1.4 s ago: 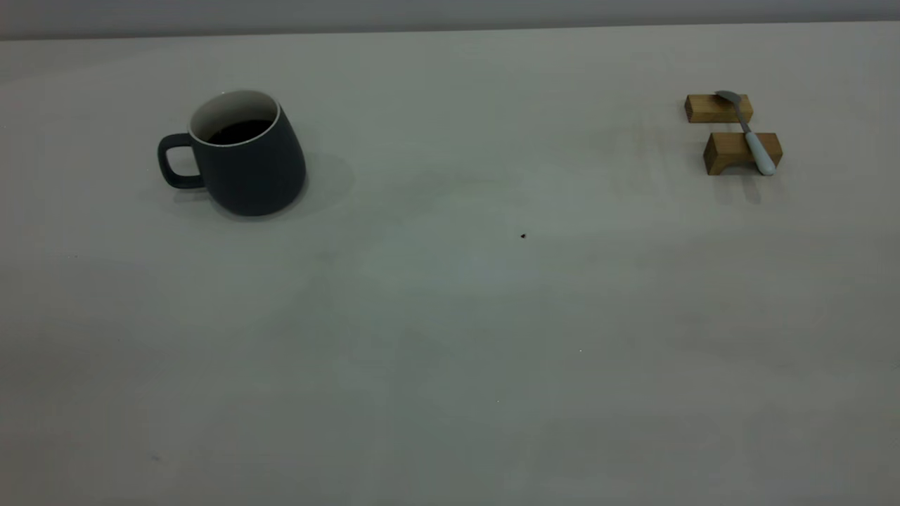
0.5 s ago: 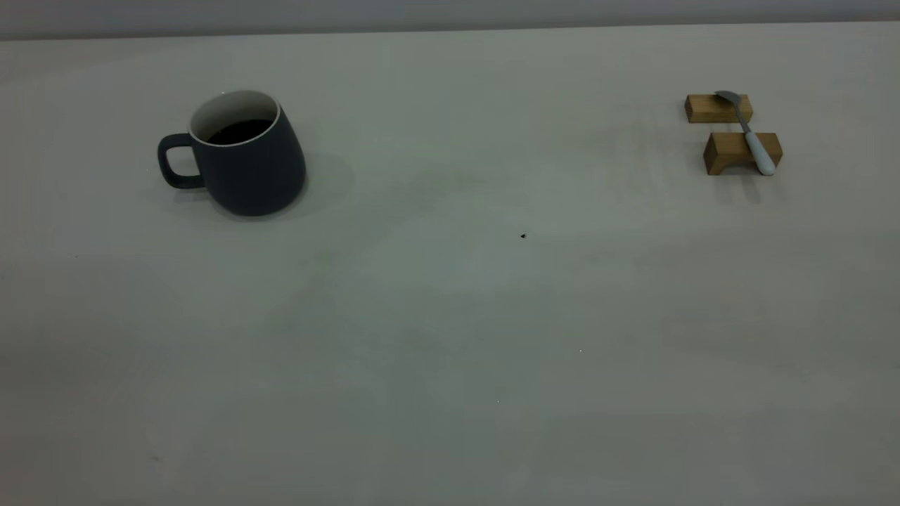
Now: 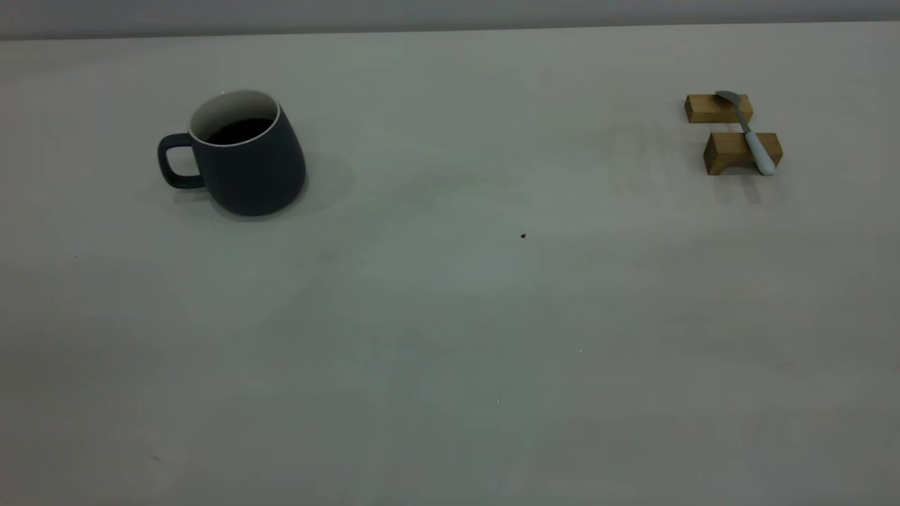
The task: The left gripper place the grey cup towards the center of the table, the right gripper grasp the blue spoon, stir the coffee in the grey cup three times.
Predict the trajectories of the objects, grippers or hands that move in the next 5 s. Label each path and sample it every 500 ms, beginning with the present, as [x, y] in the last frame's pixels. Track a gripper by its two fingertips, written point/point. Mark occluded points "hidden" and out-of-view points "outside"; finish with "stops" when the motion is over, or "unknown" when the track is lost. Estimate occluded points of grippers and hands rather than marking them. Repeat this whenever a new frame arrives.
grey cup with coffee: [242, 153] [242, 153] [242, 153] [242, 153] [242, 153] [242, 153] [248, 156] [362, 176] [439, 166] [477, 160] [478, 160]
robot's left gripper: outside outside outside [30, 15]/[67, 68] [139, 89]/[150, 136] [159, 130]/[164, 172] [190, 144]/[188, 164] [303, 154]/[301, 170] [409, 143]/[408, 160] [426, 141]/[425, 158] [427, 123]/[426, 177]

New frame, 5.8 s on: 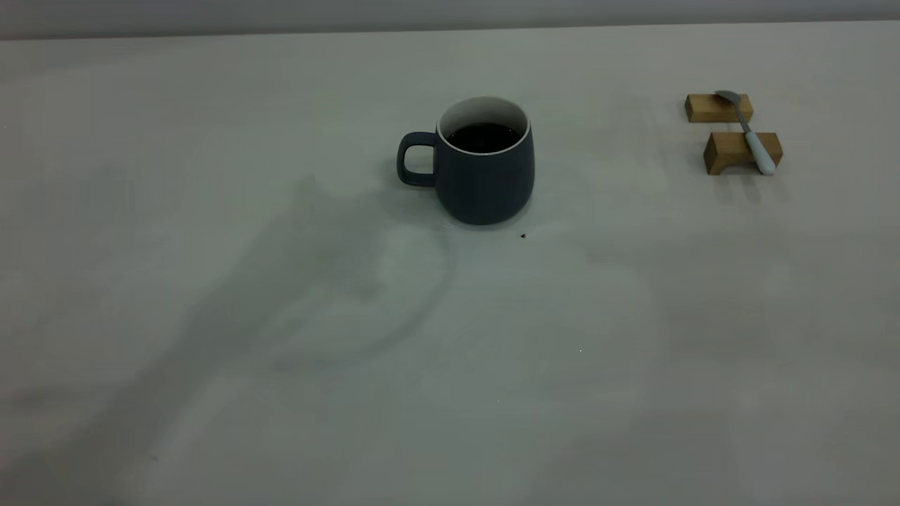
robot's right gripper: outside outside outside outside outside outside outside outside outside outside [748, 153]/[812, 150]

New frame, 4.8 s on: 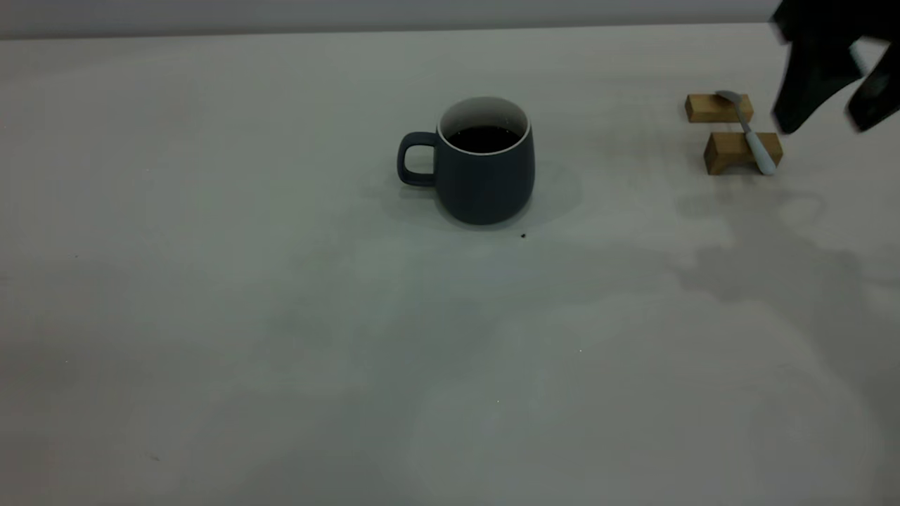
blue-handled spoon: [748, 134] [748, 134] [750, 134] [752, 134] [760, 87] [644, 5] hidden [426, 11] [459, 43] [473, 87] [496, 106]
robot's right gripper: [780, 131]/[850, 127] [725, 153]/[782, 146] [741, 170]/[796, 163] [749, 182]/[796, 176] [775, 136]/[788, 135] outside outside outside outside [451, 15]/[449, 24] [490, 49]/[490, 60]

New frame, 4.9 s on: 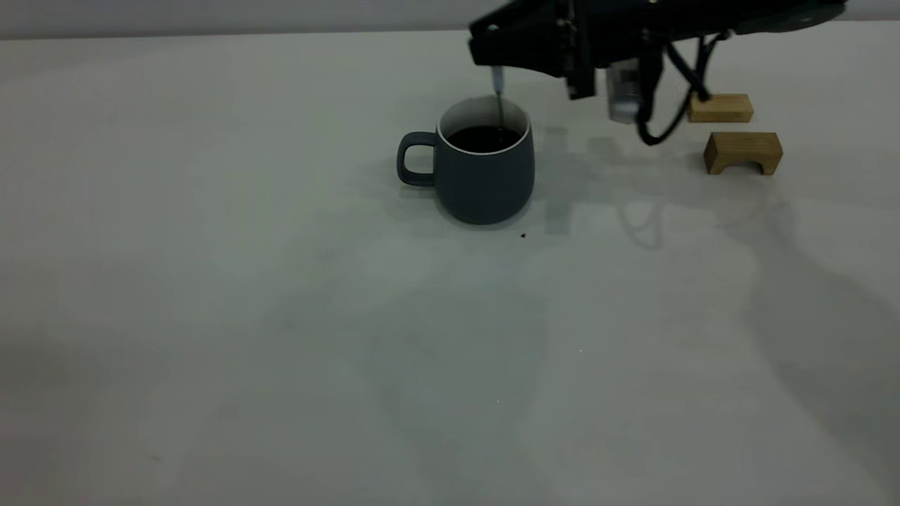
blue-handled spoon: [499, 104] [482, 113] [511, 114] [455, 108] [473, 110] [463, 115] [484, 130] [495, 142] [485, 148] [476, 155] [475, 156]
robot's right gripper: [482, 43]/[482, 54] [469, 53]/[468, 61] [493, 55]/[493, 67] [442, 45]/[440, 54] [480, 64]/[480, 75] [442, 43]/[441, 53] [475, 73]/[476, 85] [477, 85]/[491, 134] [511, 69]/[557, 120] outside outside

